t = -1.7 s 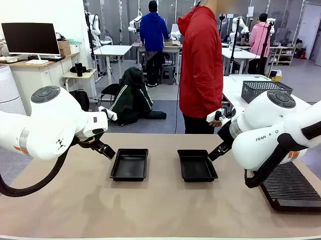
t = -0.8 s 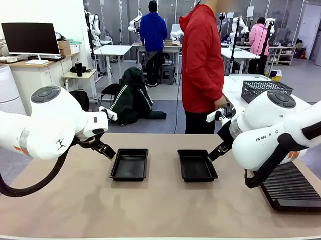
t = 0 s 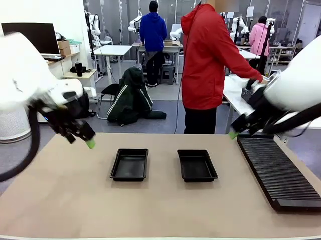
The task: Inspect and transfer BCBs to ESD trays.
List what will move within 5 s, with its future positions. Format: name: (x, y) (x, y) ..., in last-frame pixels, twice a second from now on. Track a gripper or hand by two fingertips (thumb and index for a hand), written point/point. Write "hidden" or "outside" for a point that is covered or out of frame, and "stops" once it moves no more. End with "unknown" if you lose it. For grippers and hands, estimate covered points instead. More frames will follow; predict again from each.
green circuit board: hidden hidden hidden (268, 77) (258, 63) (255, 61) (256, 61) (255, 63) (253, 66) (250, 69) (253, 68)
hand on the left: (266, 83)/(271, 84) (266, 89)/(271, 91) (268, 86)/(273, 87) (273, 76)/(277, 77) (262, 61)/(265, 63) (256, 60)/(258, 63) (251, 64)/(254, 67) (240, 68)/(241, 76) (242, 68)/(242, 74) (245, 67)/(246, 70) (251, 66)/(252, 70)
hand on the right: outside outside outside outside outside (252, 57)/(259, 56) (249, 60)/(259, 54) (249, 63)/(260, 56) (248, 65)/(257, 61) (247, 66)/(253, 67) (248, 64)/(253, 65)
robot's left gripper: (96, 149)/(78, 144) (58, 114)/(38, 114) (39, 86)/(20, 92) (26, 68)/(7, 75) (25, 65)/(6, 73) (24, 65)/(5, 72) (25, 64)/(6, 71) (27, 54)/(7, 63) (24, 53)/(3, 62) (21, 50)/(0, 59) (22, 50)/(1, 59)
robot's right gripper: (245, 136)/(227, 139) (309, 105)/(288, 99) outside outside outside outside outside outside outside stops

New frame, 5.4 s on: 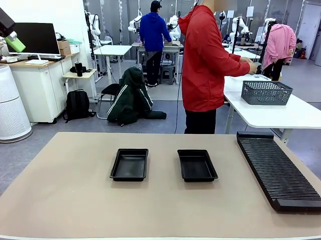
green circuit board: (256, 67) (255, 67) (255, 68) (254, 69) (254, 70) (254, 70) (255, 64) (256, 62) (256, 63) (255, 61) (247, 58)
hand on the left: (256, 65)/(257, 69) (255, 65)/(257, 69) (256, 65)/(258, 68) (257, 66)/(261, 67) (257, 67)/(261, 67) (258, 67)/(261, 67) (258, 65)/(258, 67) (257, 64)/(256, 67) (257, 65)/(255, 68) (256, 62)/(256, 66) (249, 55)/(252, 62)
hand on the right: (250, 63)/(253, 64) (250, 63)/(253, 64) (250, 63)/(253, 64) outside outside outside outside outside outside outside (243, 54)/(247, 52)
robot's left gripper: (22, 50)/(1, 59) (22, 50)/(1, 59) (22, 50)/(1, 59) (22, 50)/(1, 59) (21, 48)/(0, 58) (16, 38)/outside (9, 26)/outside (11, 28)/outside (3, 25)/outside (2, 29)/outside (2, 28)/outside

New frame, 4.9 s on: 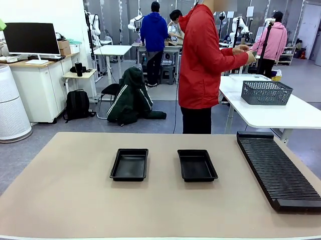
green circuit board: (250, 55) (234, 69) (235, 81) (251, 107) (274, 143) (272, 152) stops
hand on the left: (252, 52)/(256, 59) (236, 69)/(238, 72) (208, 91)/(208, 95) (190, 105)/(192, 110) (183, 112)/(187, 116) (182, 115)/(187, 119) (181, 115)/(186, 119) (165, 122)/(165, 126) (159, 127)/(156, 131) (176, 130)/(173, 134) (198, 118)/(196, 122)
hand on the right: (245, 51)/(249, 49) (236, 66)/(240, 64) (239, 76)/(243, 77) (254, 101)/(258, 103) (276, 135)/(279, 139) (274, 145)/(275, 149) (275, 143)/(282, 149) (242, 125)/(246, 129) (219, 113)/(220, 116) (214, 106)/(214, 109) (215, 104)/(215, 107)
robot's right gripper: outside outside outside outside outside outside outside outside outside (320, 92)/(305, 97) (302, 105)/(301, 119)

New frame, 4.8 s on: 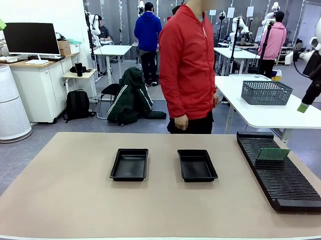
green circuit board: hidden hidden hidden hidden hidden hidden (270, 87) (264, 73) (258, 62) (259, 60) (259, 60)
hand on the left: (187, 125)/(184, 130) (216, 107)/(214, 110) (242, 80)/(241, 84) (264, 84)/(267, 86) (266, 91)/(271, 92) (265, 92)/(270, 94) (272, 86)/(277, 85) (267, 71)/(272, 72) (261, 60)/(265, 64) (263, 58)/(267, 62) (254, 65)/(257, 69)
hand on the right: (215, 104)/(215, 107) outside outside outside outside outside outside outside (252, 57)/(258, 55) (253, 58)/(262, 54) (253, 61)/(264, 53)
robot's right gripper: (308, 101)/(301, 112) (291, 116)/(296, 131) (282, 131)/(291, 146) (274, 139)/(282, 154) (270, 143)/(278, 158) (270, 142)/(278, 157) (269, 142)/(277, 157) (271, 146)/(276, 157) (272, 149)/(276, 156) (273, 150)/(275, 154) (275, 152)/(275, 152)

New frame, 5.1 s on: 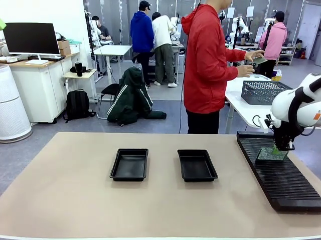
green circuit board: (273, 154) (273, 154) (273, 154) (278, 145) (298, 113) (301, 91) (299, 73) (298, 68) (298, 67) (262, 79) (226, 91)
hand on the left: (252, 67)/(254, 71) (249, 67)/(251, 72) (249, 67)/(251, 70) (253, 63)/(254, 67) (259, 62)/(261, 66) (262, 62)/(263, 67) (264, 64)/(265, 68) (265, 64)/(264, 69) stops
hand on the right: (253, 61)/(264, 53) (253, 61)/(264, 54) (253, 61)/(264, 54) (254, 61)/(261, 59) (254, 59)/(259, 58) (254, 60)/(259, 59) (255, 62)/(259, 61) (255, 62)/(259, 62) (255, 62)/(259, 62) outside outside
robot's right gripper: (275, 152)/(275, 152) (275, 152)/(275, 153) (275, 152)/(275, 153) (277, 147)/(277, 148) (303, 111)/(303, 111) outside (304, 67)/(304, 67) (301, 64)/(300, 64) (301, 65)/(300, 64) (295, 66)/(295, 66) (234, 81)/(233, 81)

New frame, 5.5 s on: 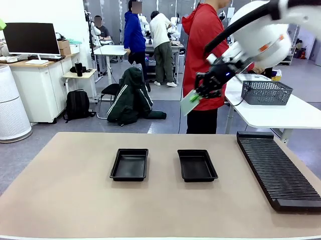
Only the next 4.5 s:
green circuit board: (190, 103) (162, 118) (134, 134) (128, 149) (127, 157) (126, 162) (126, 166) (129, 167) (131, 168) (132, 168)
hand on the left: (263, 67)/(263, 71) outside outside outside outside outside outside (235, 62)/(236, 66) outside outside
robot's right gripper: (192, 100)/(192, 100) (159, 115)/(158, 114) (138, 129)/(138, 129) (131, 146)/(131, 146) (130, 154)/(129, 153) (128, 159)/(128, 159) (132, 165)/(125, 160) (139, 165)/(125, 155) (150, 160)/(131, 152) (161, 149)/(140, 145)

